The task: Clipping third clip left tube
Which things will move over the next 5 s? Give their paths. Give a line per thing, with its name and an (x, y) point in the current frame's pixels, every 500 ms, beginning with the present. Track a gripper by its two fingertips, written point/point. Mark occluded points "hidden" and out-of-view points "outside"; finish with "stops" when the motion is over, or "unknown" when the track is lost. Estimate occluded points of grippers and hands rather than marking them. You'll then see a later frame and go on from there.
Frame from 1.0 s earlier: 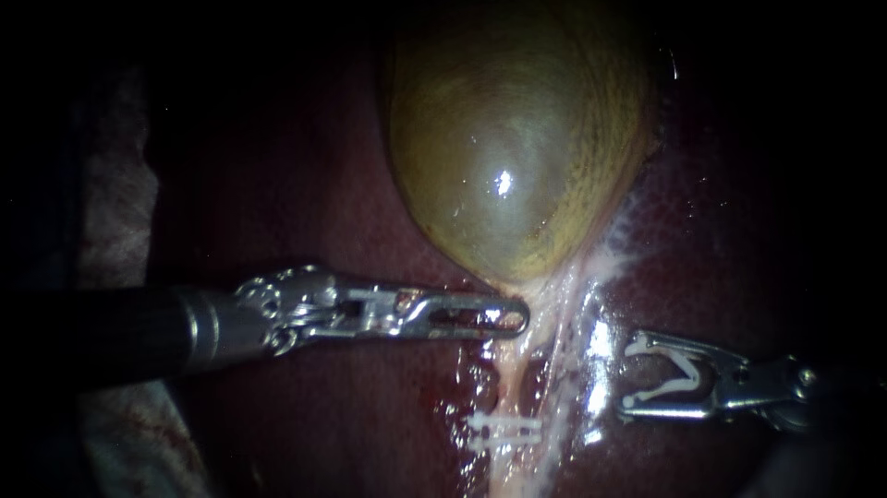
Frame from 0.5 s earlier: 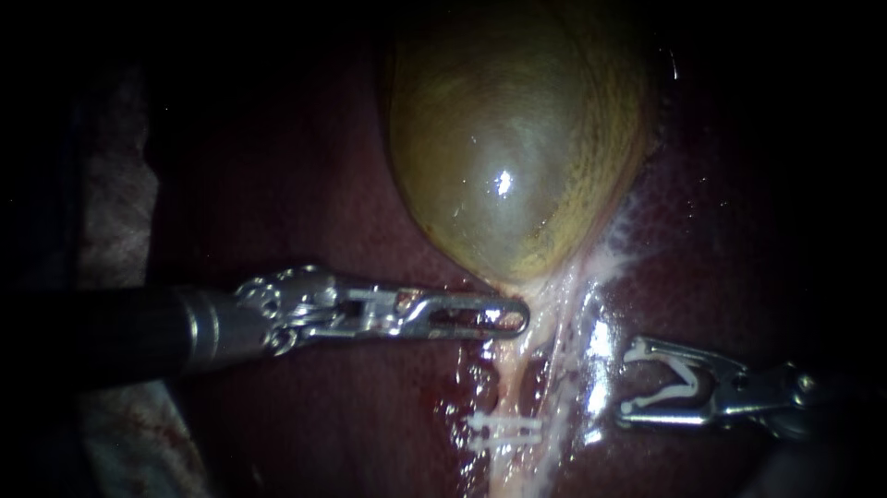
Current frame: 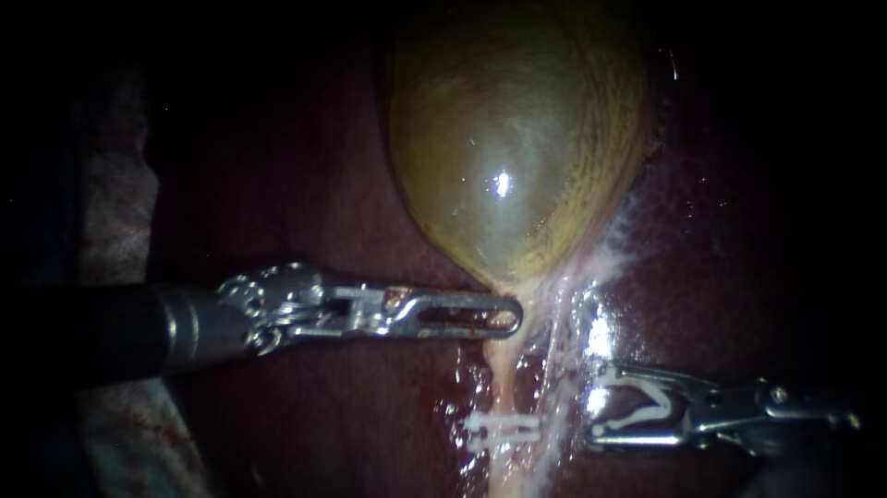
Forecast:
white surgical clip: (636, 401) (568, 391) (560, 389) (552, 387) (543, 385) (524, 393) (502, 395) (479, 392) (476, 388) stops
pinkish duct tube: (504, 387) (503, 393) (498, 394) (494, 396) (489, 397) (486, 397) (481, 397) stops
left gripper: (521, 317)/(516, 311) (521, 328)/(516, 322) (515, 331)/(510, 325) (509, 334)/(504, 328) stops
right gripper: (604, 367)/(588, 443) (529, 361)/(513, 423) (525, 358)/(506, 421) (521, 356)/(500, 418) (517, 353)/(493, 415) (500, 360)/(478, 421) (476, 366)/(454, 422) (451, 370)/(434, 418) (448, 366)/(431, 412) (446, 366)/(432, 406) (438, 367)/(429, 392)

